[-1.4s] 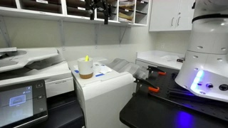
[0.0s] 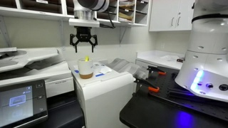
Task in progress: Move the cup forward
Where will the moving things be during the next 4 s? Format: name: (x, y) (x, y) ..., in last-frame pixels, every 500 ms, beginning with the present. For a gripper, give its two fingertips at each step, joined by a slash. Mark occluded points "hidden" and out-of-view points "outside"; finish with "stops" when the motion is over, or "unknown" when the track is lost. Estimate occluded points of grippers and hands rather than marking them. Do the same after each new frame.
white and brown cup with yellow highlighter: (85, 68) (85, 68) (85, 68) (85, 67) (86, 60) (92, 57) (93, 59) stops
gripper: (92, 52)/(77, 52) (86, 58)/(70, 58) (82, 64)/(71, 64) (79, 63)/(76, 63) (79, 54)/(78, 54) (87, 51)/(86, 51) (89, 53)/(88, 53) (90, 54)/(87, 54) (90, 48)/(82, 47)

